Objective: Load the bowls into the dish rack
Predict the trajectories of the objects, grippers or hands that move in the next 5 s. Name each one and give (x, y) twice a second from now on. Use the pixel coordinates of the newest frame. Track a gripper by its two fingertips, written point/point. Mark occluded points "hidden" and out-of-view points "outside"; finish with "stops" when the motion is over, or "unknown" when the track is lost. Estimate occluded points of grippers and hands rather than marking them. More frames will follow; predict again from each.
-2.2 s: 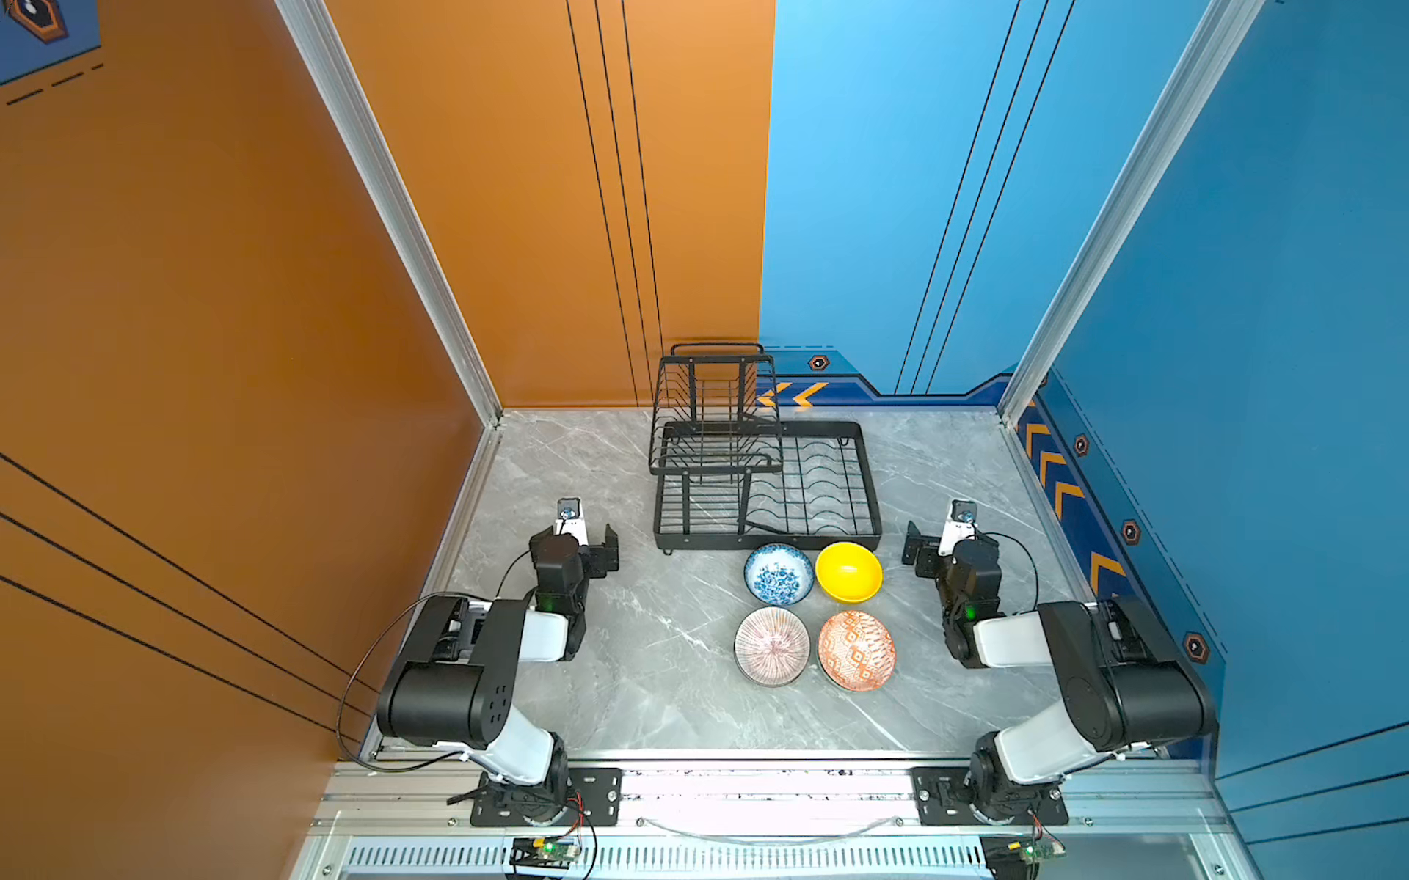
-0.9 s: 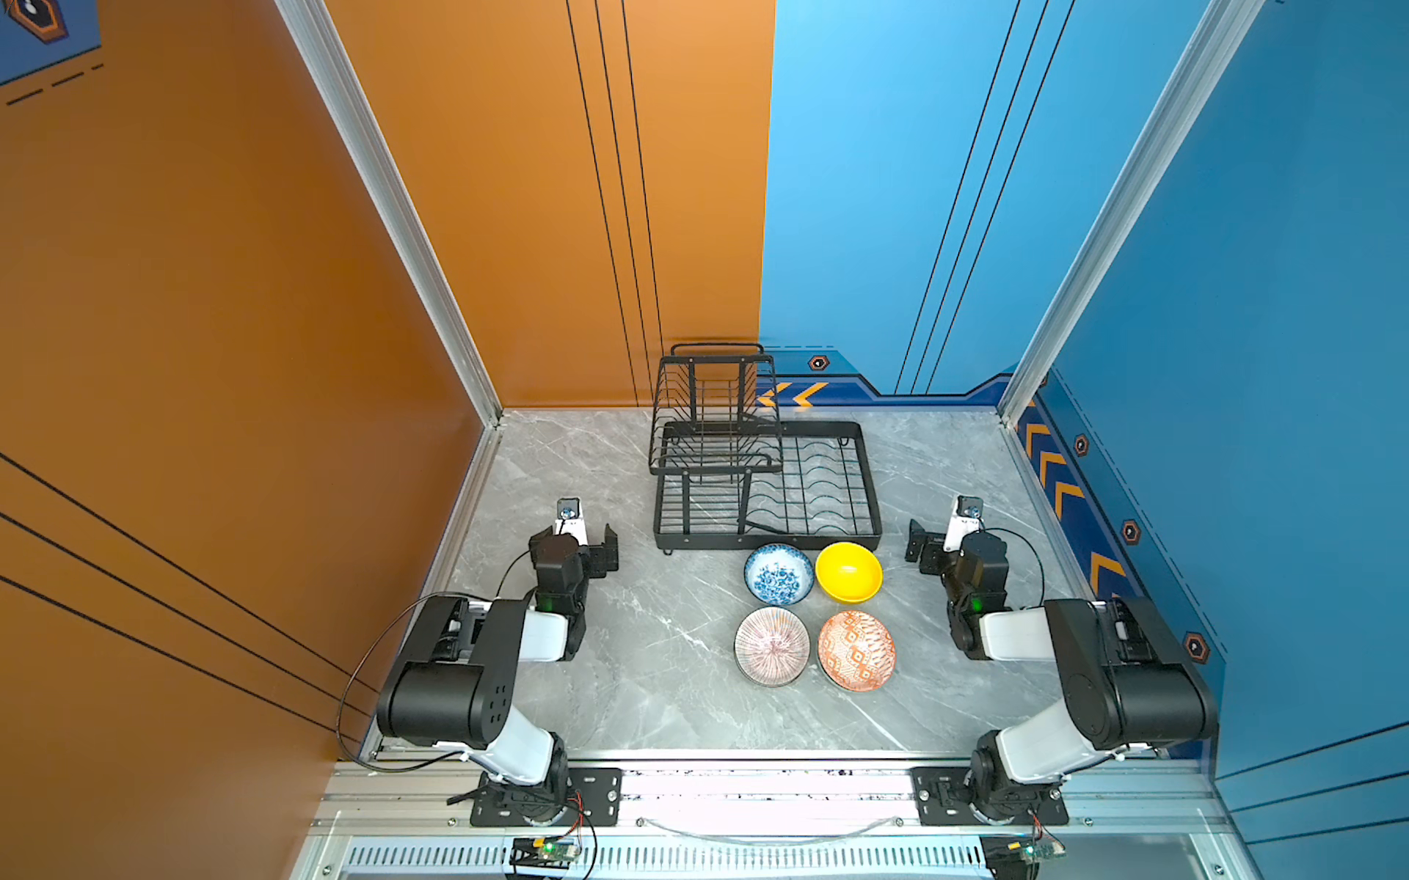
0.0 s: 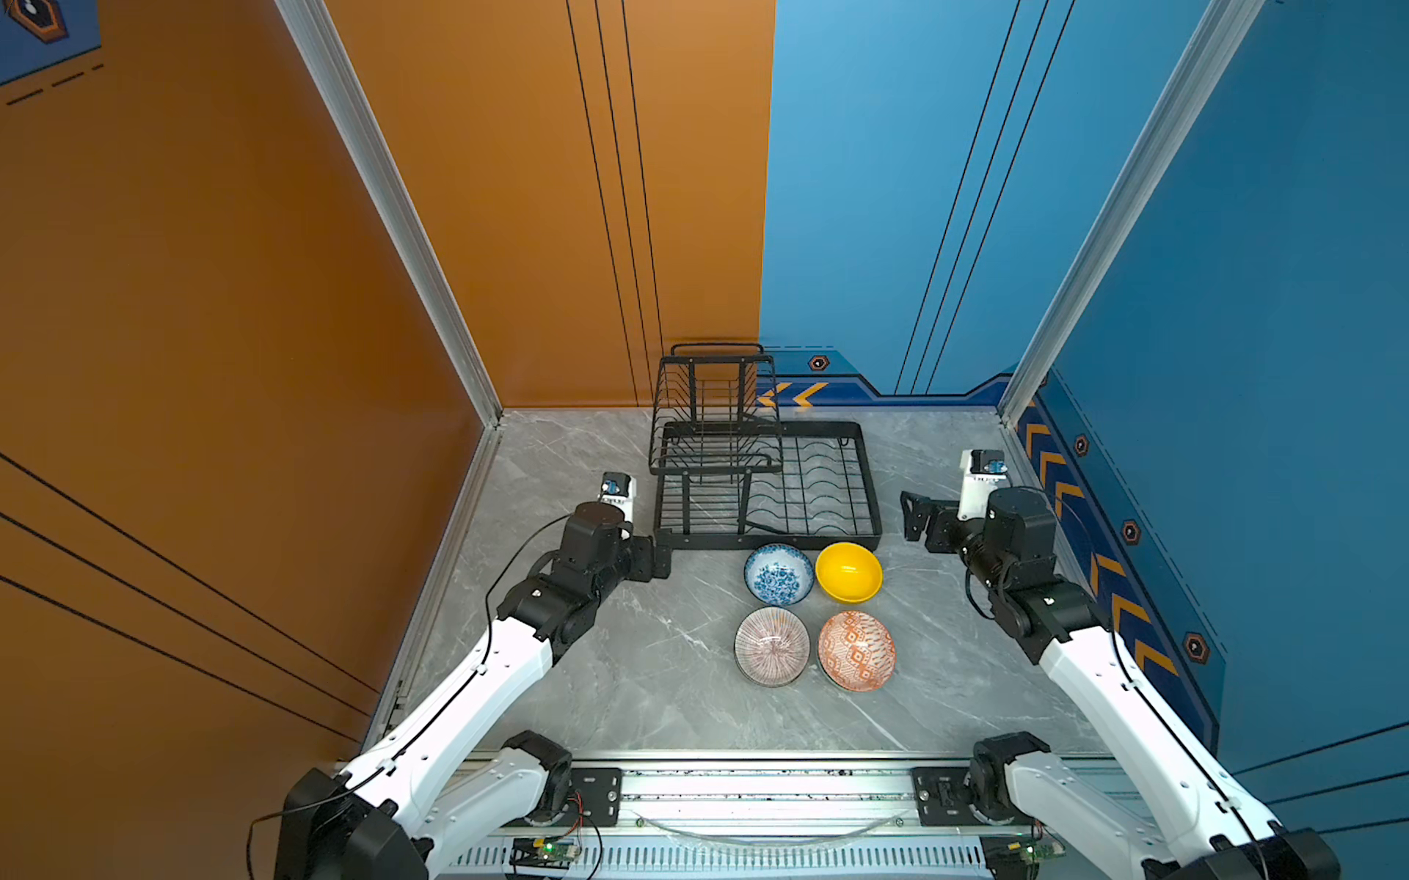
blue patterned bowl: (777, 574) (777, 574) (777, 574) (779, 575) (781, 576) (774, 575) (768, 565) (773, 553) stops
robot's left gripper: (613, 527)/(669, 533) (674, 578)/(725, 589) (718, 574)/(765, 580) (735, 579)/(763, 581) (752, 576)/(763, 576) (750, 576)/(754, 576) (740, 557)/(744, 558) (742, 549)/(746, 549) (751, 531)/(755, 532) stops
robot's right gripper: (906, 495)/(966, 497) (871, 530)/(927, 528) (861, 531)/(915, 528) (858, 527)/(912, 522) (864, 534)/(918, 530) (868, 537)/(922, 533) (858, 540)/(909, 535) (818, 549)/(865, 531) (781, 567)/(824, 545) (787, 539)/(826, 527) (796, 532)/(820, 528)

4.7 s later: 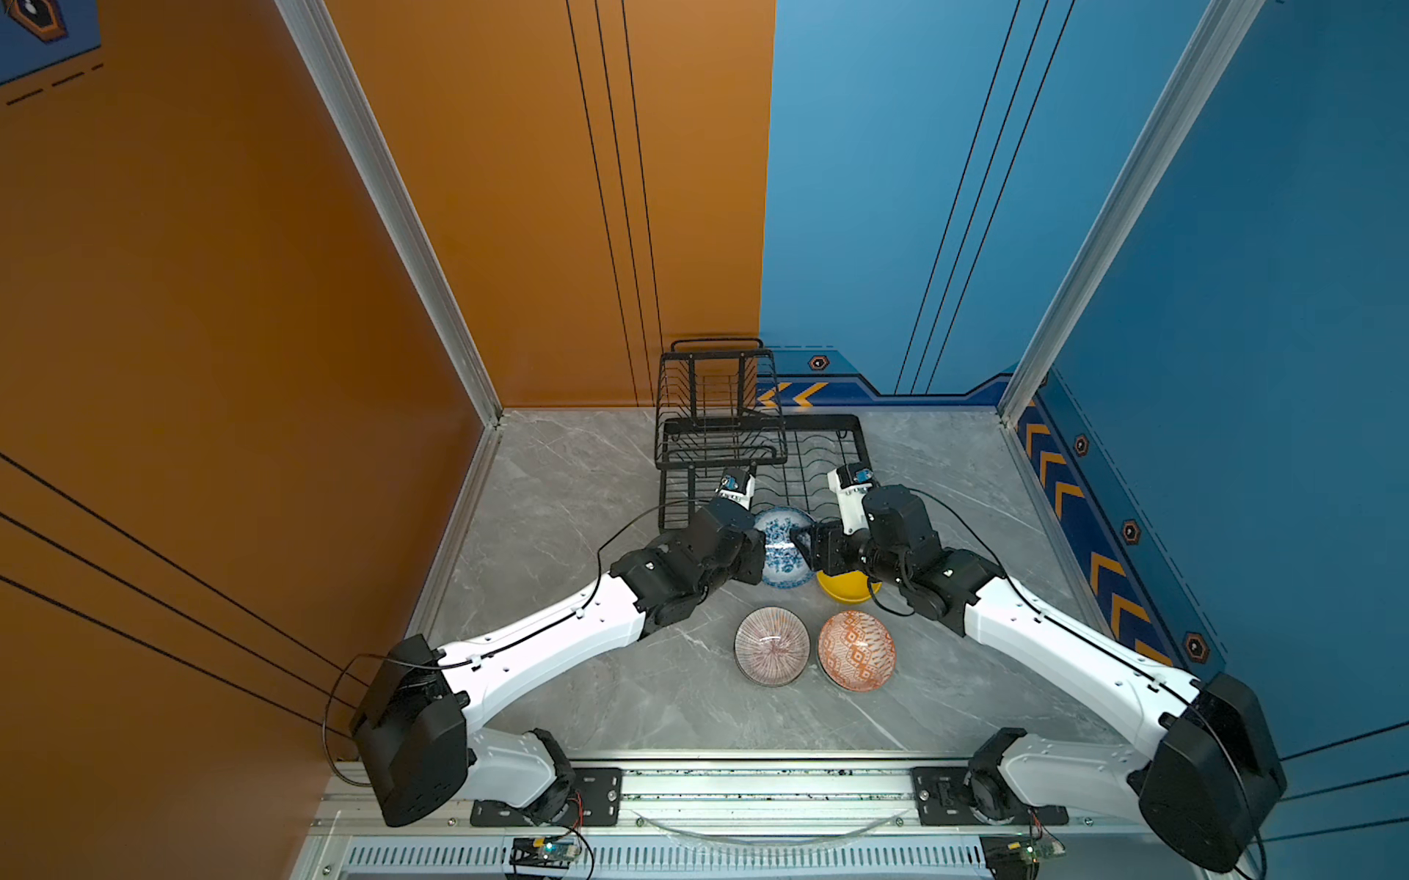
blue patterned bowl: (782, 548) (784, 550) (786, 550) (790, 550) (811, 535) (822, 520) (821, 504) (817, 487) (807, 470) (794, 454) (782, 442)
robot's left gripper: (753, 533)/(757, 534) (756, 534)/(761, 535) (757, 533)/(762, 534) (732, 521)/(787, 541) (703, 532)/(756, 551) (690, 541)/(741, 558) (689, 544)/(739, 562) (686, 543)/(735, 562) (680, 546)/(731, 566) stops
robot's right gripper: (794, 534)/(828, 527) (796, 533)/(810, 531) (799, 534)/(806, 532) (808, 537)/(815, 535) (830, 507)/(836, 504) (838, 489)/(841, 484) (833, 478)/(834, 475) (829, 466)/(830, 463) (821, 439)/(821, 436) (808, 431)/(809, 429) (792, 423)/(792, 421)

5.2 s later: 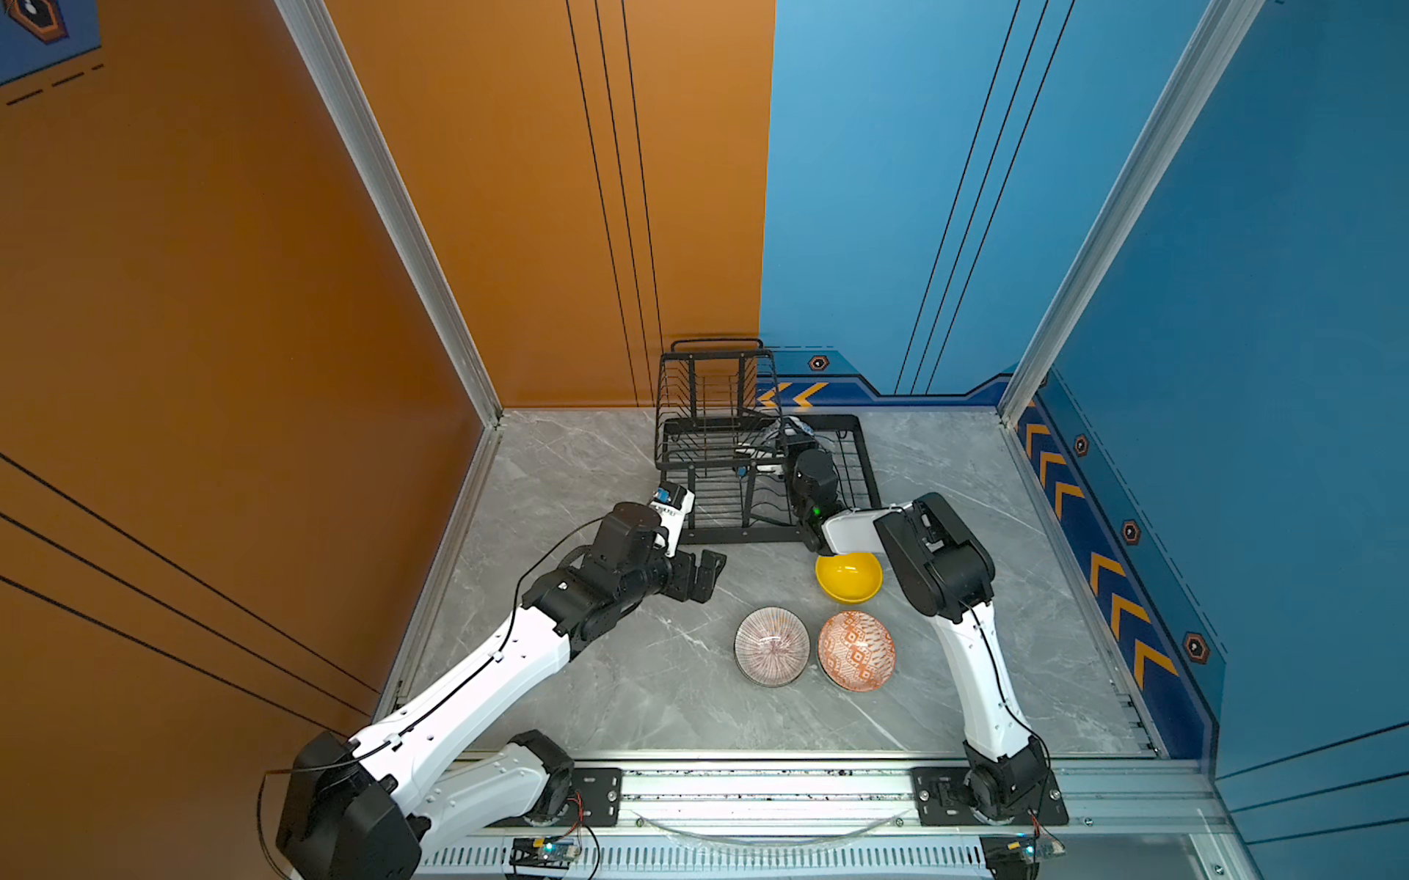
robot's right gripper: (787, 419)/(787, 417) (775, 409)/(775, 407) (766, 409)/(766, 408) (760, 416)/(761, 414) (760, 417)/(761, 416) (760, 427)/(762, 413) (760, 441)/(764, 406) (771, 446)/(774, 409) (808, 441)/(815, 403) (840, 444)/(871, 407) (851, 459)/(907, 434)

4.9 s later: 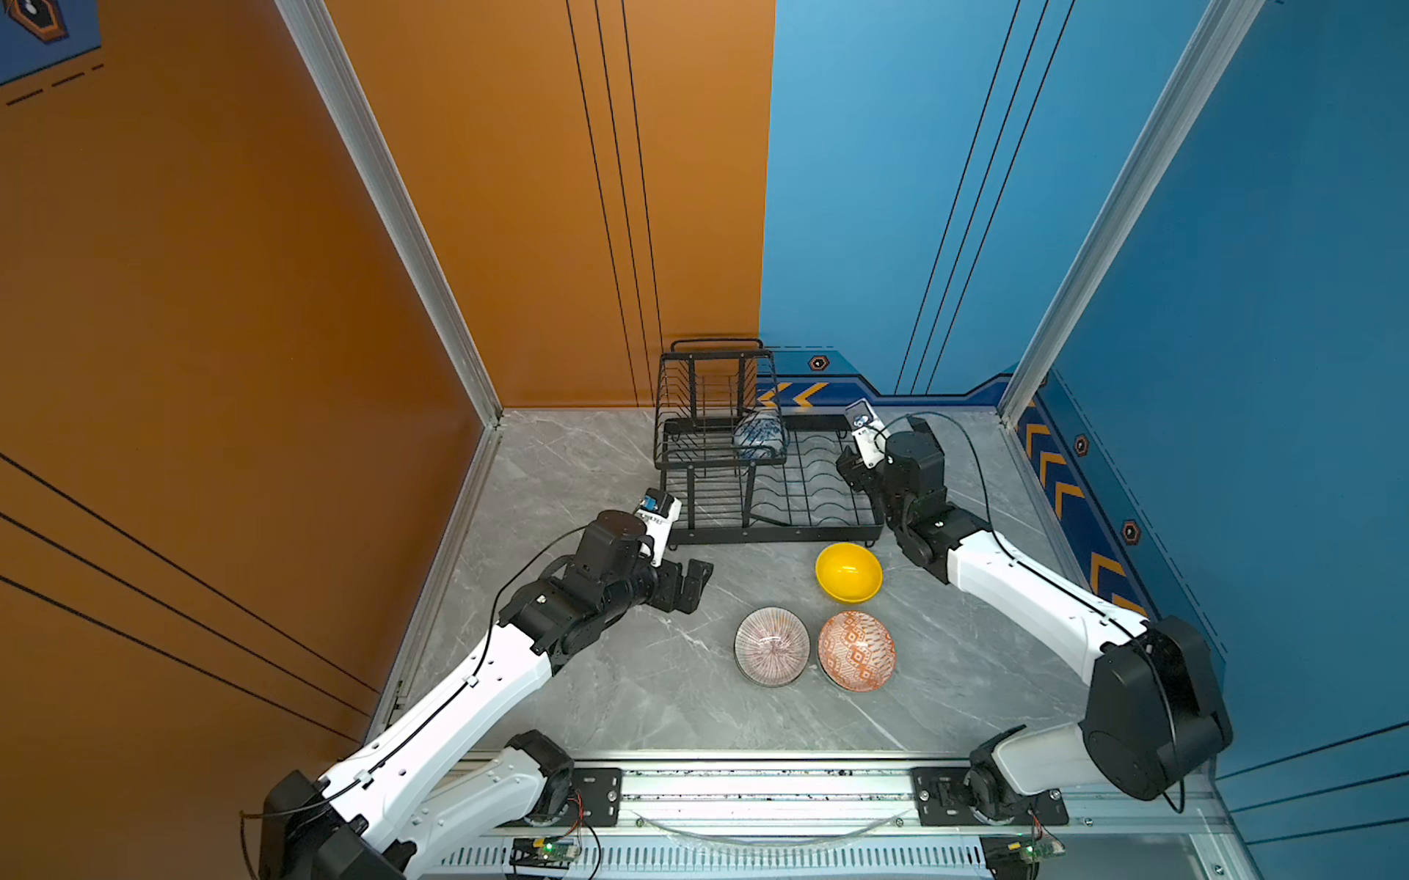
yellow bowl: (850, 572) (850, 572) (850, 572) (850, 572) (850, 572) (850, 572) (851, 577) (847, 579) (842, 571) (845, 543) (844, 523)
robot's left gripper: (660, 551)/(712, 570) (710, 555)/(762, 577) (750, 545)/(802, 559) (784, 552)/(835, 563) (801, 569)/(842, 582) (813, 578)/(841, 587) (823, 576)/(836, 579) (824, 574)/(827, 575) (818, 565)/(822, 565) (818, 528)/(822, 529) (815, 511)/(819, 512)
robot's right gripper: (853, 446)/(908, 418) (849, 485)/(904, 470) (848, 491)/(901, 481) stops

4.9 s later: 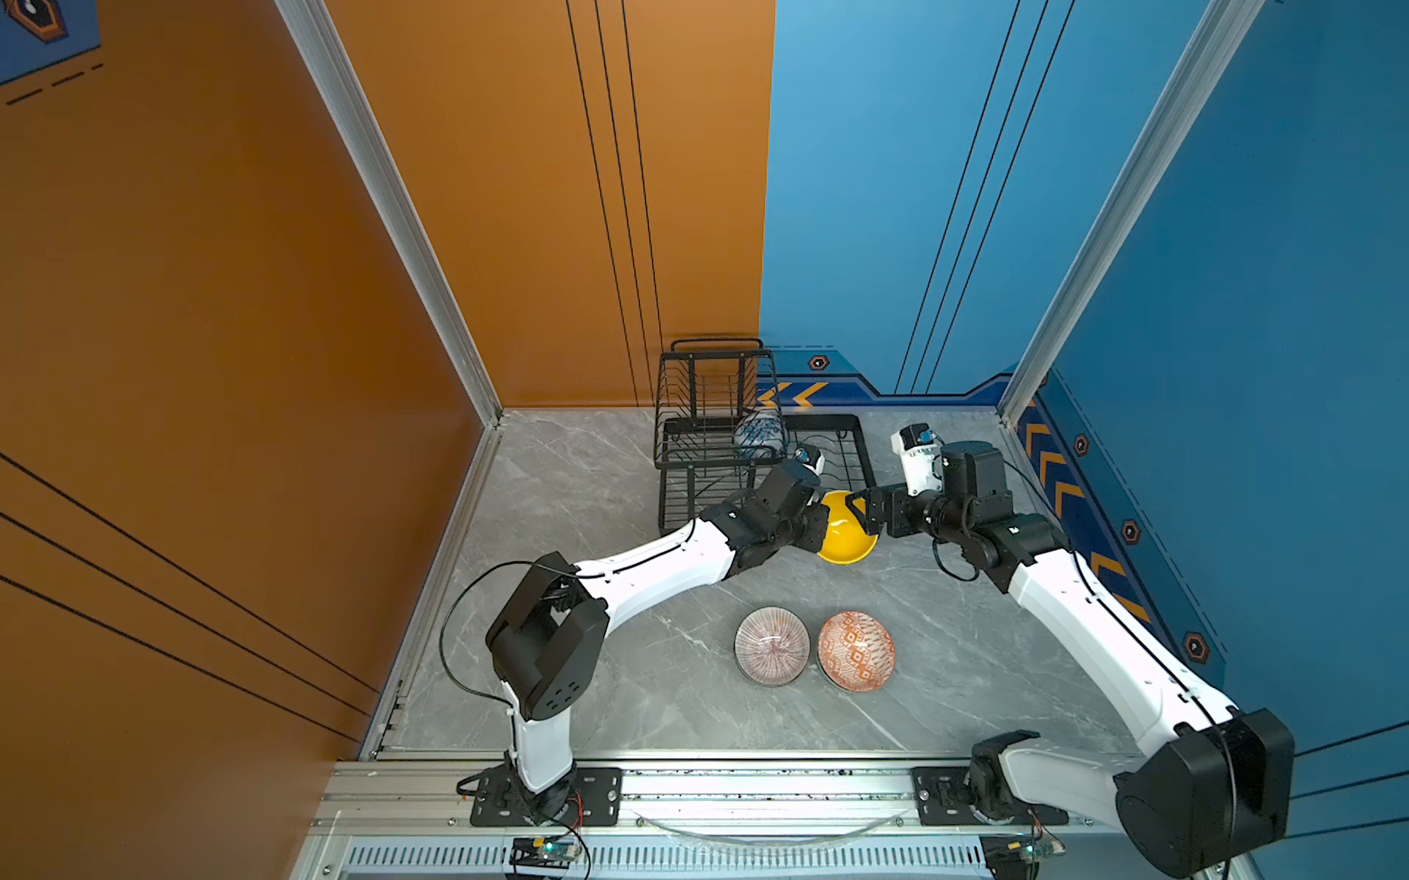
yellow bowl: (843, 526) (845, 514) (849, 509) (852, 507) (853, 510) (854, 512) (848, 487) (840, 456) (832, 425) stops
robot's left gripper: (815, 512)/(819, 513) (822, 497)/(825, 498) (829, 490)/(832, 491) (835, 490)/(840, 492) (829, 495)/(852, 505) (792, 511)/(844, 543) (743, 531)/(795, 562) (714, 531)/(765, 556) (708, 528)/(760, 552) stops
robot's right gripper: (851, 500)/(901, 491) (851, 501)/(897, 493) (856, 503)/(886, 499) (878, 506)/(881, 506) (882, 510)/(887, 509) (871, 501)/(876, 500) (852, 472)/(856, 469) (843, 445)/(846, 442) (852, 403)/(856, 400) stops

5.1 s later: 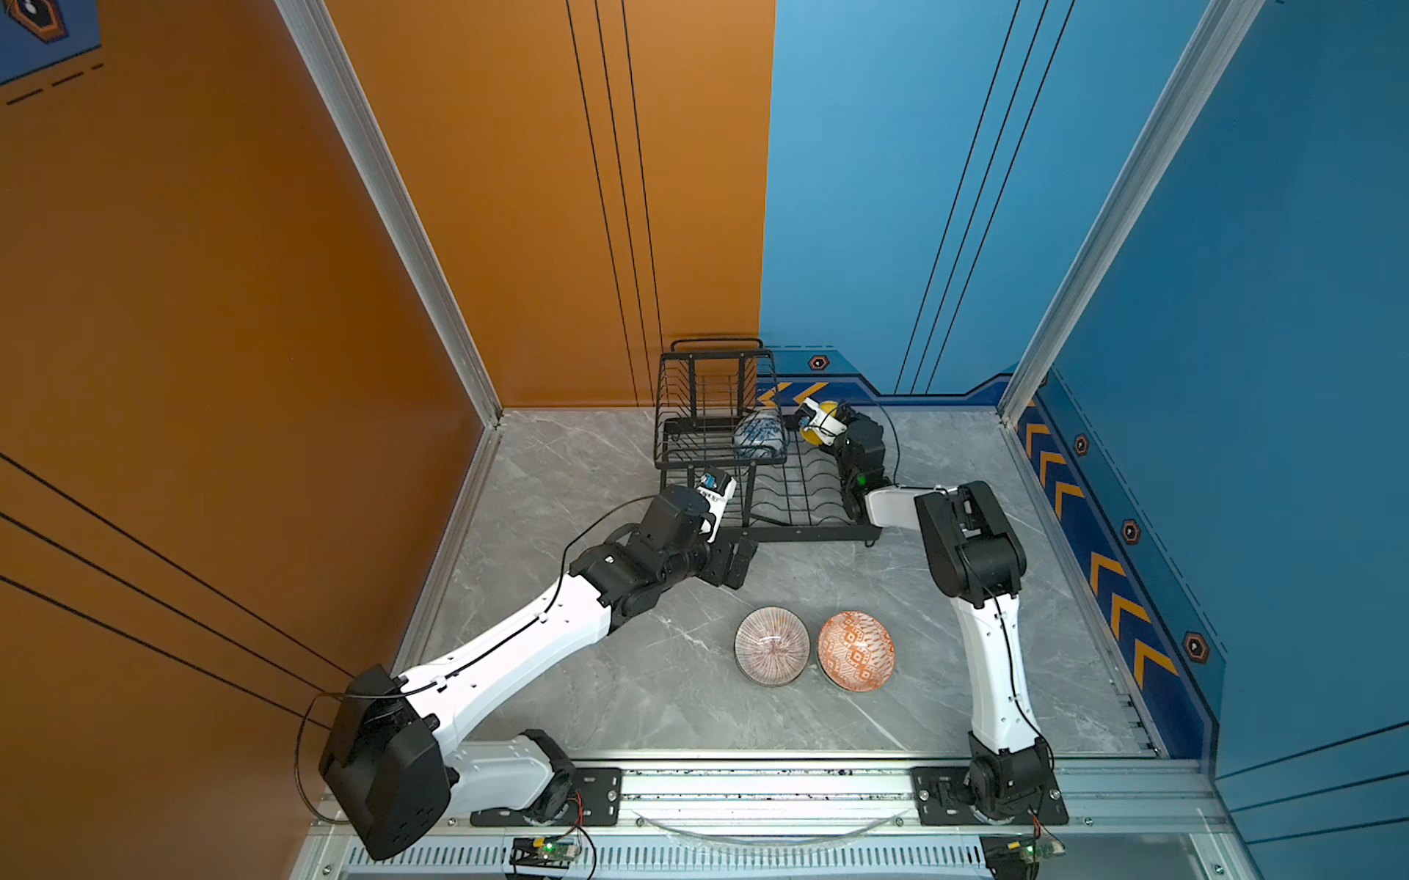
robot's left gripper: (703, 524)/(755, 548) (703, 524)/(755, 548) (701, 523)/(752, 546) (702, 523)/(752, 546) (700, 525)/(751, 549) (699, 527)/(749, 551) (696, 527)/(746, 551) (695, 527)/(746, 551) (692, 527)/(744, 552) (682, 541)/(733, 565) (698, 560)/(746, 587)
robot's right gripper: (841, 404)/(844, 401) (834, 405)/(837, 402) (833, 405)/(836, 402) (832, 405)/(834, 403) (831, 413)/(833, 411) (830, 418)/(832, 415) (821, 428)/(830, 415) (813, 437)/(834, 402) (818, 434)/(843, 397) (831, 441)/(872, 406) (820, 479)/(871, 456)

